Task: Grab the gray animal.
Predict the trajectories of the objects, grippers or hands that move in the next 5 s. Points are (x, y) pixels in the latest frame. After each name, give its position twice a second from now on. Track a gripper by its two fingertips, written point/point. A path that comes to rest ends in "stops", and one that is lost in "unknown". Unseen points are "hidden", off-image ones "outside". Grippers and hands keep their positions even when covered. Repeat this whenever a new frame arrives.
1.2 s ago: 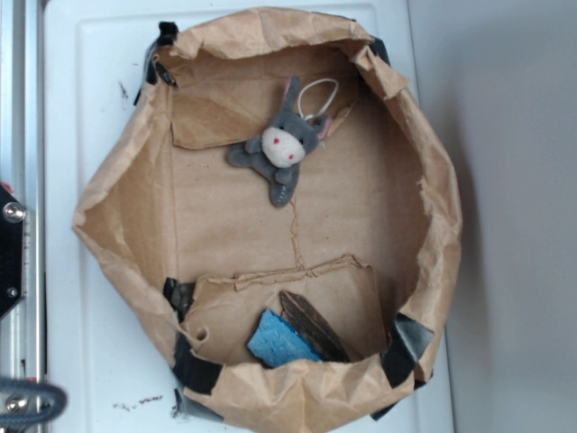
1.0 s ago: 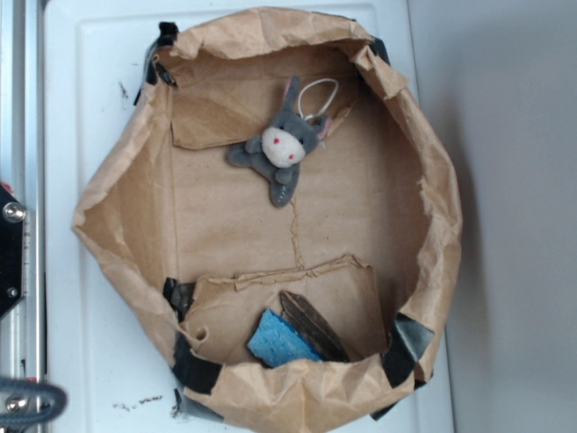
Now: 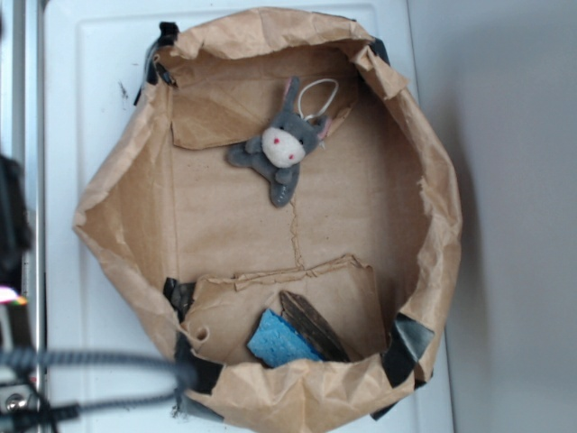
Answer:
gray plush donkey: (278, 147) (278, 147) (278, 147) (278, 147) hidden hidden hidden (290, 150) (290, 150) hidden (297, 149)
black robot gripper: outside outside (267, 242)/(263, 126) (267, 242)/(263, 126) (286, 245)/(271, 132) (314, 234)/(281, 131) (326, 224)/(284, 125) (316, 225)/(277, 118) (321, 206)/(278, 107) (323, 193)/(281, 107) (314, 175)/(286, 118)

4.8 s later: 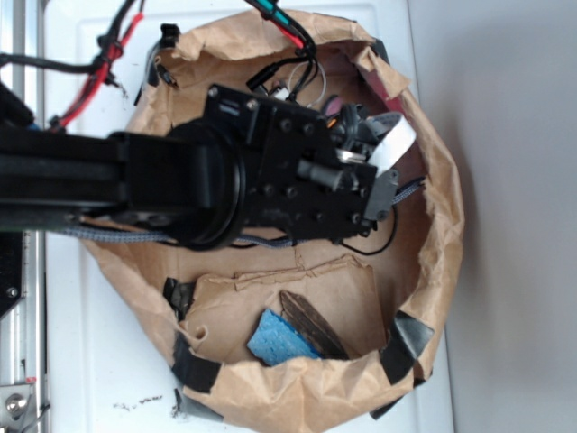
gray plush donkey: (298, 149) (295, 149) (288, 152) (287, 194) (283, 222) stops
black robot gripper: (320, 185)/(283, 108) (307, 166)/(287, 129) (298, 168)/(279, 135) (291, 205)/(273, 170) (272, 222)/(256, 179) (269, 246)/(268, 146) (269, 269)/(280, 160) (271, 286)/(298, 180) (281, 281)/(335, 176) (293, 269)/(341, 172) (294, 254)/(332, 184)

